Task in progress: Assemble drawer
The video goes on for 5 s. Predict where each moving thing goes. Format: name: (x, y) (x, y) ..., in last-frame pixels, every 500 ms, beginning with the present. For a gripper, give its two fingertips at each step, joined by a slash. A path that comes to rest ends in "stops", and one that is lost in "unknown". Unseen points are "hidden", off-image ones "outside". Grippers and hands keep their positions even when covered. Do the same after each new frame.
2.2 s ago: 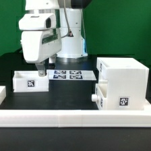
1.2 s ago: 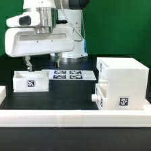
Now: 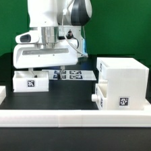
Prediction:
white drawer with knob: (31, 81) (31, 81) (32, 81) (39, 78) (49, 72) (56, 71) (63, 73) (71, 75) (81, 77) (83, 80) (84, 82)
gripper: (36, 81)/(56, 79) (38, 83)/(55, 82) (46, 82)/(47, 82) (49, 80)/(50, 80) (66, 69)/(68, 69) (65, 70)/(67, 70) (68, 73)/(68, 72) (67, 74)/(67, 74) (72, 78)/(72, 77) (72, 80)/(72, 79) (75, 80)/(75, 80)

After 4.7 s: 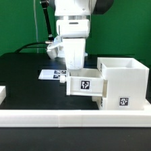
white drawer with knob: (84, 82) (84, 82) (84, 82) (85, 82) (85, 82) (87, 82) (91, 82) (93, 83) stops
gripper: (74, 80)/(74, 80) (75, 80)/(75, 79) (75, 80)/(75, 79) (75, 79)/(75, 79) (75, 80)/(75, 79) (77, 80)/(77, 79) (81, 80)/(81, 79) (83, 81)/(83, 80) (83, 80)/(82, 75) (82, 67)/(81, 61) (66, 72)/(65, 65)

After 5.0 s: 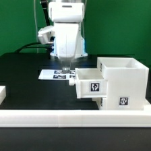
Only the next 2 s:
white drawer with knob: (93, 83) (95, 82) (107, 82) (113, 82) (118, 82)
gripper: (66, 72)/(65, 65) (66, 83)/(66, 74) (79, 84)/(79, 74) (90, 84)/(89, 75) (72, 83)/(72, 73)

